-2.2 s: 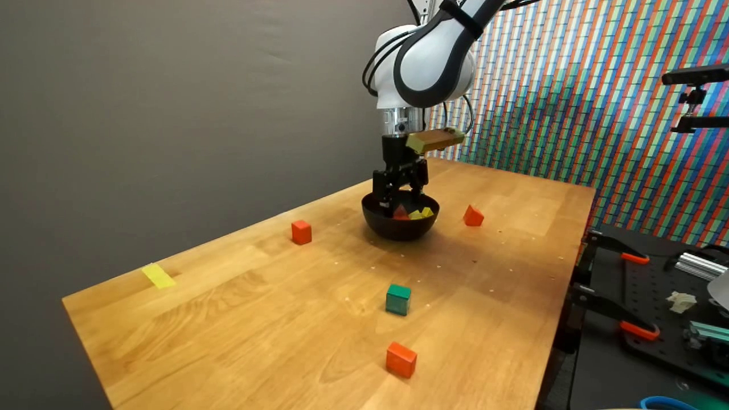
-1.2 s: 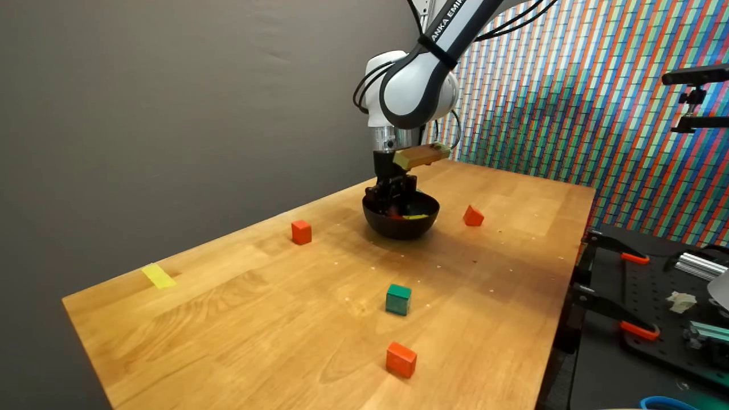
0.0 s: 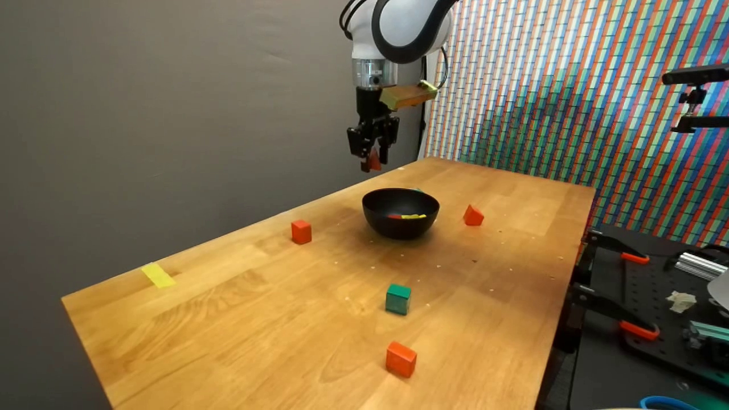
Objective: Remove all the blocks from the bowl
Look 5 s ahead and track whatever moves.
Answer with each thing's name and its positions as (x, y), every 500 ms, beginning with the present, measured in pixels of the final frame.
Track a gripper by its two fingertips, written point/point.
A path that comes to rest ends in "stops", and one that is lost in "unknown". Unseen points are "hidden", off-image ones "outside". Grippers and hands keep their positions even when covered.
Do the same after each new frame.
red triangular block: (374, 162) (358, 181) (349, 192) (350, 202) stops
red hexagonal block: (395, 221) (395, 221) (395, 221) (395, 221) (395, 221) (395, 221) (394, 221) (390, 219) (381, 211) stops
gripper: (383, 164)/(367, 172) (366, 184)/(350, 192) (361, 188)/(343, 197) (380, 166)/(356, 180) (391, 168)/(368, 180) (403, 187)/(380, 201) (414, 210)/(392, 225) (409, 219)/(397, 227) (393, 218)/(391, 219) (394, 207)/(379, 217) (396, 197)/(374, 215)

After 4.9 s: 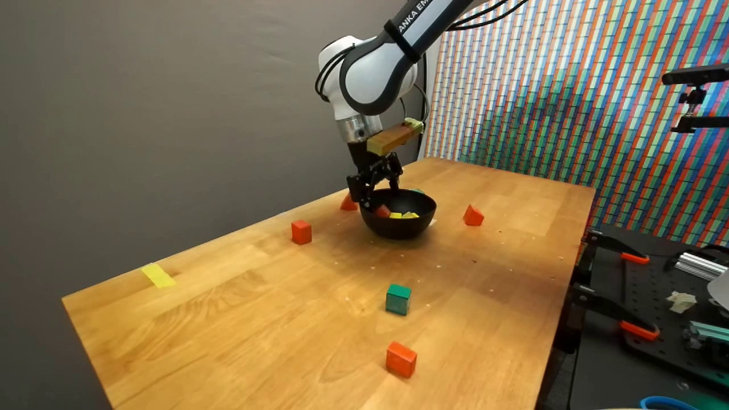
red hexagonal block: (383, 213) (384, 212) (387, 206) (392, 199) (419, 219) (458, 260) (476, 276) (494, 293) stops
gripper: (396, 196)/(374, 214) (394, 204)/(376, 220) (391, 209)/(380, 217) (396, 186)/(383, 194) (418, 216)/(400, 223) (487, 267)/(462, 275) (498, 245)/(455, 254) (492, 239)/(454, 252) (479, 233)/(453, 256) (452, 223)/(424, 236) (425, 190)/(401, 195)

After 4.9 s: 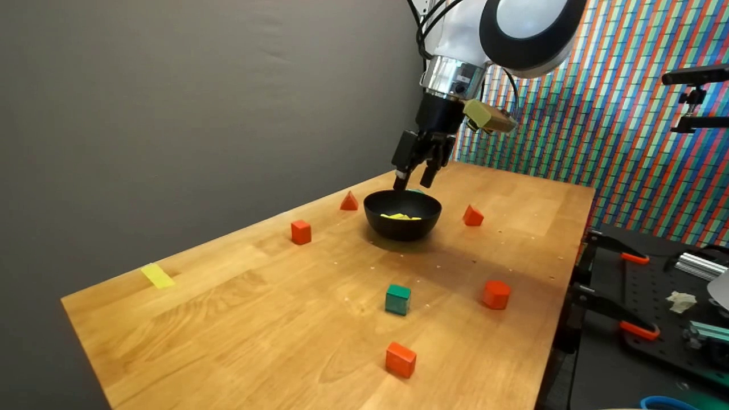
pale yellow cube: (388, 220) (388, 220) (388, 220) (389, 220) (391, 220) (393, 220) (385, 233) (367, 259) (349, 285) (341, 295) (341, 294)
gripper: (423, 188)/(399, 193) (424, 198)/(401, 205) (413, 194)/(393, 204) (397, 203)/(379, 216) (391, 215)/(377, 229) (383, 221)/(377, 228) (391, 215)/(384, 220) (365, 190)/(356, 195) (343, 276)/(333, 287) (357, 243)/(336, 264) (411, 190)/(386, 202)

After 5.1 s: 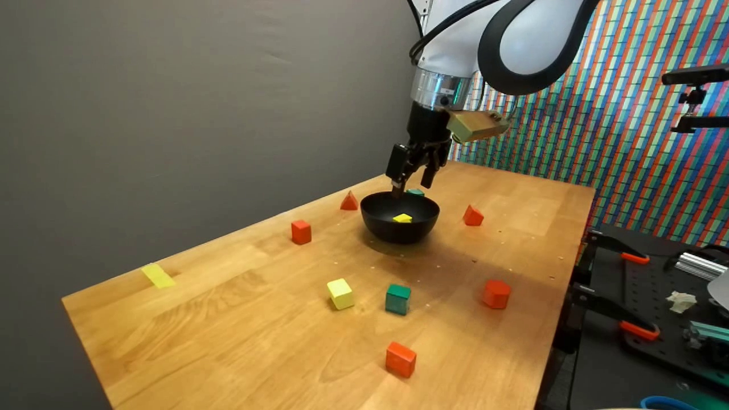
bright yellow block: (403, 220) (403, 220) (403, 220) (404, 221) (401, 220) (412, 181) (449, 169) (461, 198) (465, 201) stops
gripper: (423, 187)/(397, 198) (435, 200)/(407, 209) (425, 210)/(401, 222) (411, 225)/(392, 238) (401, 224)/(389, 231) (415, 181)/(402, 185) (454, 167)/(440, 170) (471, 189)/(446, 195) (455, 174)/(423, 177) (430, 192)/(396, 194) (418, 181)/(388, 184)

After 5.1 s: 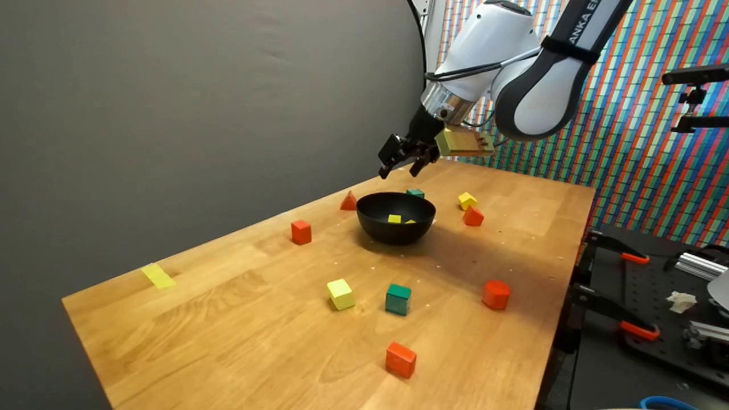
yellow rectangular block: (394, 221) (394, 221) (393, 221) (392, 220) (392, 218) (400, 203) (409, 188) (439, 219) (468, 249) (466, 262) (466, 262)
gripper: (411, 175)/(383, 178) (407, 191)/(379, 197) (410, 203)/(381, 209) (410, 214)/(386, 220) (396, 222)/(384, 225) (394, 222)/(383, 225) (416, 190)/(405, 193) (488, 216)/(474, 218) (480, 244)/(461, 242) (482, 229)/(444, 230) (510, 186)/(477, 200)

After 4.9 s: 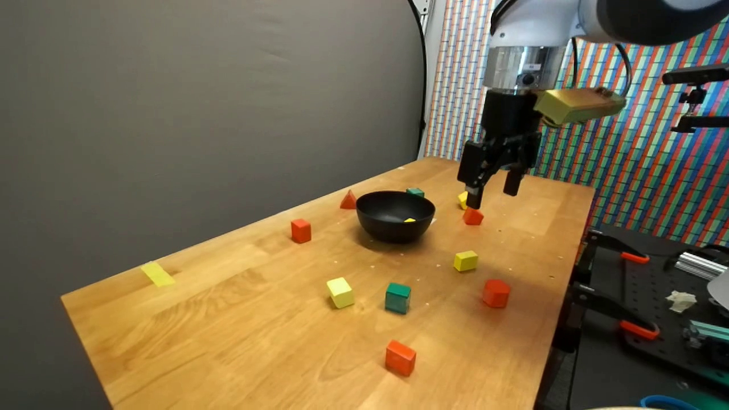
small yellow block: (410, 226) (410, 226) (410, 226) (410, 226) (410, 226) (409, 226) (403, 226) (393, 223) (370, 235) (348, 246) (341, 262)
gripper: (506, 196)/(473, 209) (494, 171)/(472, 193) (491, 175)/(471, 198) (453, 170)/(429, 192) (423, 196)/(400, 218) (409, 216)/(389, 239) (402, 227)/(391, 238) (389, 220)/(381, 227) (345, 179)/(336, 187) (340, 239)/(333, 250) (342, 250)/(331, 270)

